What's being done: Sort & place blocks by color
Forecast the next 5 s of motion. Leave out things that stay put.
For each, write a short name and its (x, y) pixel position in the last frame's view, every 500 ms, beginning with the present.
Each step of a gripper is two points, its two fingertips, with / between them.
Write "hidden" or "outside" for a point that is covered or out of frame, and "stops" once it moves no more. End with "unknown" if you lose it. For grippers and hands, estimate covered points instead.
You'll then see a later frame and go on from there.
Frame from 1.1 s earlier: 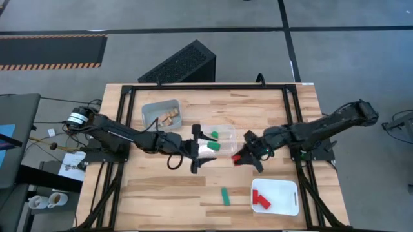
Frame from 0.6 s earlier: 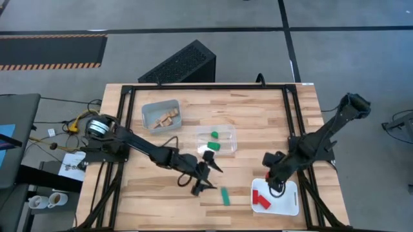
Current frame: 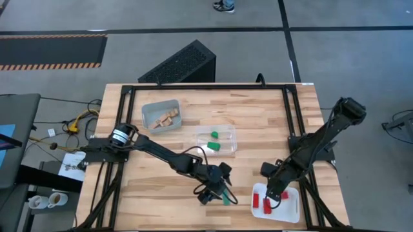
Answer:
long green block: (225, 197) (225, 197) (225, 197) (224, 188) (220, 156) (219, 138) stops
robot's left gripper: (232, 186)/(223, 198) (230, 192)/(219, 201) (232, 193)/(223, 200) (225, 190)/(223, 192) (220, 151)/(218, 154) (216, 134)/(215, 141) (209, 121)/(208, 131) (175, 121)/(175, 121) (154, 126)/(154, 126) (157, 135)/(157, 135) (161, 139)/(161, 139)
robot's right gripper: (267, 192)/(270, 183) (267, 185)/(270, 178) (261, 181)/(264, 174) (260, 179)/(262, 171) (258, 177)/(259, 169) (255, 173)/(257, 164) (244, 154)/(245, 147) (260, 122)/(260, 121) (267, 123)/(267, 122) (262, 125)/(262, 125) (260, 124)/(260, 123)

